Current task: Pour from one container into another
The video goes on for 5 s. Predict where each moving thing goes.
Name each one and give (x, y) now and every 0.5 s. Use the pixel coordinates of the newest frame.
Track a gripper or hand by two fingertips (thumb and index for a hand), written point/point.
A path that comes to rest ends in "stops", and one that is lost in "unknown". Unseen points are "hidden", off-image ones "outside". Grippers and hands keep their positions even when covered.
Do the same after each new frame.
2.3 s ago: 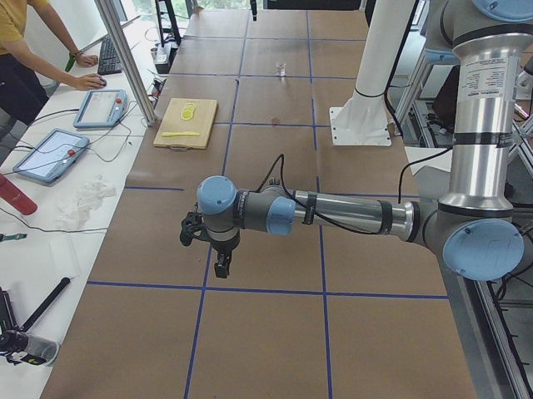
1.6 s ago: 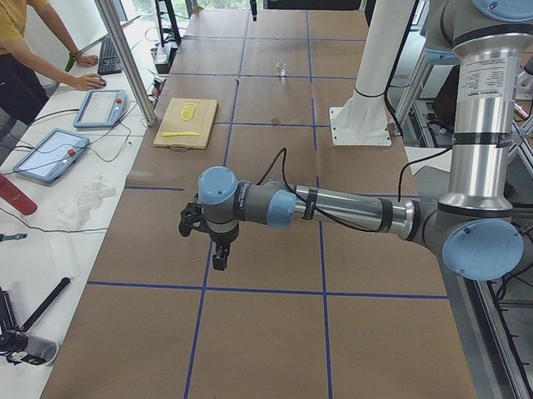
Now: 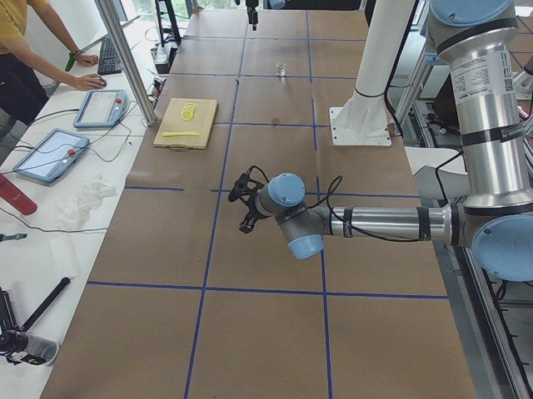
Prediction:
hand on the right: (90, 66)/(98, 62) (95, 54)/(105, 50) (98, 47)/(109, 42) stops
robot's left gripper: (242, 226)/(254, 205) (248, 217)/(262, 198) (262, 206)/(277, 190) (270, 204)/(283, 187) (280, 202)/(290, 185) (284, 199)/(293, 182) (285, 196)/(292, 180) (281, 199)/(287, 182) (274, 205)/(279, 187) stops

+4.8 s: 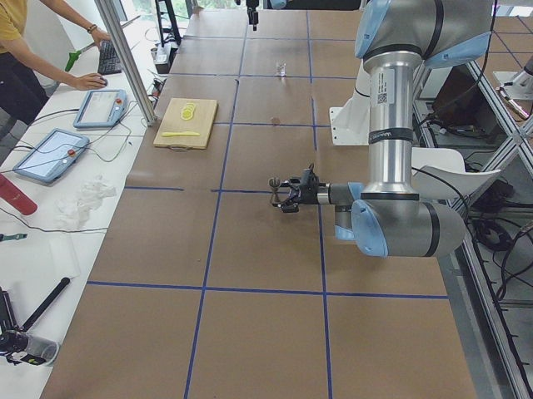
steel jigger: (274, 190) (274, 190) (274, 190) (274, 190) (274, 190) (271, 188) (268, 183) (267, 175) (267, 166) (266, 162) (265, 162)
robot's left gripper: (273, 204)/(278, 186) (272, 203)/(277, 186) (271, 202)/(275, 187) (270, 201)/(275, 187) (269, 201)/(274, 187) (267, 197)/(269, 193) (263, 189)/(264, 185) (263, 174)/(265, 171) (263, 168)/(265, 164) stops
robot's right gripper: (255, 33)/(252, 27) (255, 33)/(252, 27) (256, 33)/(252, 27) (256, 33)/(252, 27) (256, 32)/(252, 27) (255, 32)/(252, 27) (255, 32)/(251, 27) (254, 42)/(250, 36) (266, 50)/(262, 45) (279, 61)/(276, 53) (289, 64)/(286, 55)

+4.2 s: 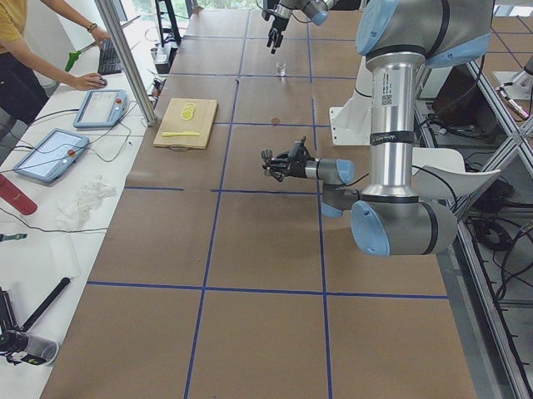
robot's right gripper: (273, 55)/(269, 49) (285, 64)/(282, 55) (289, 66)/(287, 57) (287, 69)/(286, 61) (287, 72)/(286, 64) (285, 73)/(284, 64) (282, 73)/(282, 64) (280, 73)/(280, 64) (279, 76)/(279, 68) (277, 75)/(277, 69) (274, 72)/(274, 67)

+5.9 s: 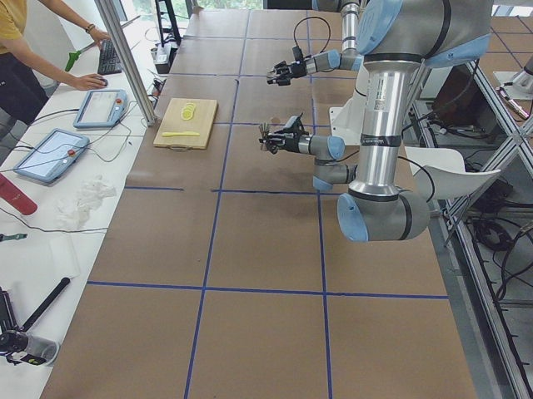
steel jigger: (264, 136) (259, 115) (258, 106) (257, 99) (257, 97) (257, 95) (257, 94) stops
small clear glass cup: (271, 77) (266, 74) (261, 70) (255, 66) (254, 65) (252, 64) stops
robot's left gripper: (260, 140)/(262, 137) (254, 119)/(257, 117) (254, 110)/(257, 108) (253, 105)/(256, 102) (253, 102)/(256, 100) (254, 99)/(257, 96) stops
robot's right gripper: (267, 82)/(266, 76) (264, 81)/(262, 73) (255, 72)/(252, 63) (253, 72)/(250, 63) (252, 72)/(249, 62) (250, 72)/(247, 61) (249, 70)/(246, 60) stops

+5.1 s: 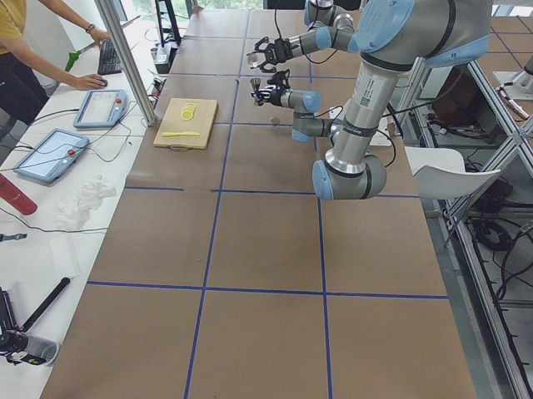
steel jigger: (256, 91) (256, 91) (255, 91) (255, 91) (252, 97) (249, 113) (246, 140) (248, 182) (248, 203) (250, 208) (253, 210)
green-handled reacher tool: (98, 42) (98, 42) (98, 42) (98, 42) (98, 42) (98, 42) (98, 41) (96, 40) (81, 23) (82, 15) (86, 9)
hand on the left: (99, 77)/(107, 82) (99, 77)/(107, 82) (99, 77)/(107, 82) (99, 77)/(107, 82) (99, 77)/(107, 82) (99, 78)/(106, 83) (98, 78)/(105, 83) (95, 71)/(98, 79) (48, 49)/(51, 56) outside outside
hand on the right: (99, 46)/(110, 40) (99, 46)/(110, 40) (99, 46)/(110, 40) (99, 46)/(110, 41) (83, 42)/(91, 39) (71, 46)/(78, 43) (67, 56)/(76, 52) (65, 56)/(77, 55) (53, 28)/(64, 29) outside outside
robot's left gripper: (252, 95)/(255, 93) (252, 95)/(255, 93) (252, 95)/(255, 93) (252, 94)/(254, 92) (249, 100)/(252, 98) (245, 113)/(248, 110) (242, 146)/(244, 142) (245, 189)/(247, 185) (246, 211)/(248, 207) (247, 214)/(249, 210) (249, 215)/(251, 206)

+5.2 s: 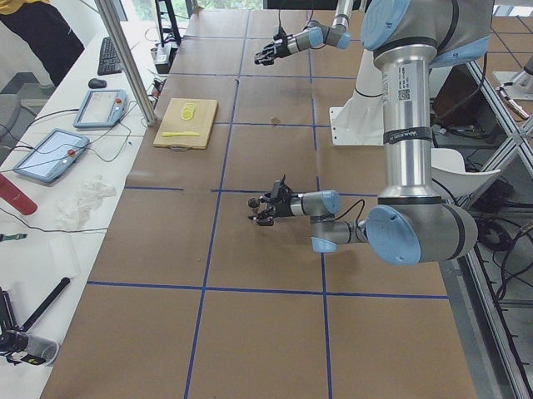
small clear glass cup: (258, 58) (258, 58) (258, 58) (259, 59) (259, 60) (259, 63) (260, 70) (261, 75) stops
robot's left gripper: (249, 217)/(254, 203) (250, 219)/(256, 200) (253, 221)/(260, 202) (263, 219)/(270, 199) (273, 224)/(282, 204) (280, 242)/(290, 222) (259, 267)/(270, 247) (247, 276)/(259, 254) (246, 279)/(257, 256) stops
robot's right gripper: (255, 63)/(256, 57) (255, 63)/(256, 57) (255, 64)/(256, 58) (255, 64)/(256, 58) (255, 64)/(256, 58) (256, 70)/(257, 64) (257, 77)/(258, 71) stops

